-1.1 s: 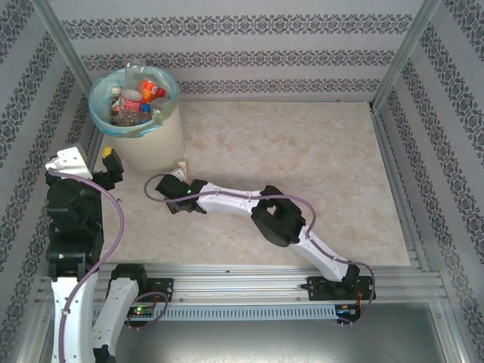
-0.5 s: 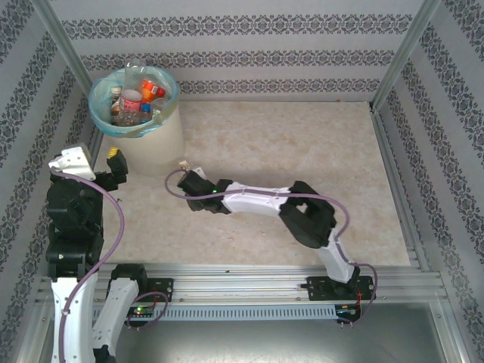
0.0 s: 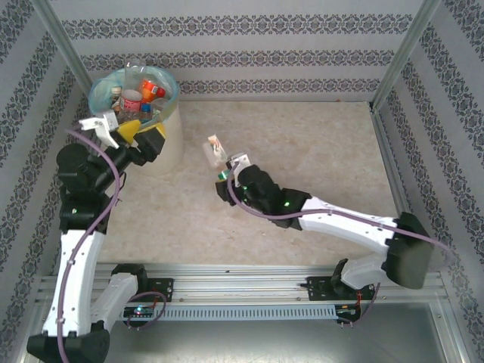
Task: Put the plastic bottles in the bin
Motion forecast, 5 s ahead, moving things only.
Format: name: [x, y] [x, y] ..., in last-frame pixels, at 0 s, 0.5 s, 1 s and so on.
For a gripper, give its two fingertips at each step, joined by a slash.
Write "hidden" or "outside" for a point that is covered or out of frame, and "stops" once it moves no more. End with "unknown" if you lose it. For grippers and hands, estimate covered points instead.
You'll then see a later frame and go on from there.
small clear bottle with green neck band: [216, 156] [204, 134] [189, 128] [165, 106] hidden [144, 105] stops
tall clear bottle with red label: [132, 90] [132, 90] [132, 90] [132, 90] hidden hidden hidden hidden [121, 85] stops
robot's left gripper: [140, 122]/[162, 125] [185, 128]/[198, 135] [190, 128]/[200, 132] [163, 98]/[176, 100] [146, 56]/[163, 60] [133, 73]/[149, 78] [131, 82]/[161, 93] [128, 68]/[163, 75] [173, 149]/[199, 159] [141, 175]/[169, 176] [140, 177]/[165, 177]
robot's right gripper: [219, 182]/[229, 178] [210, 158]/[220, 151] [196, 171]/[205, 162] [198, 168]/[219, 152] [211, 159]/[234, 143] [212, 162]/[235, 146] [209, 168]/[231, 152] [219, 155]/[242, 142] [292, 126]/[315, 128] [329, 161]/[352, 167] [317, 170]/[342, 173]

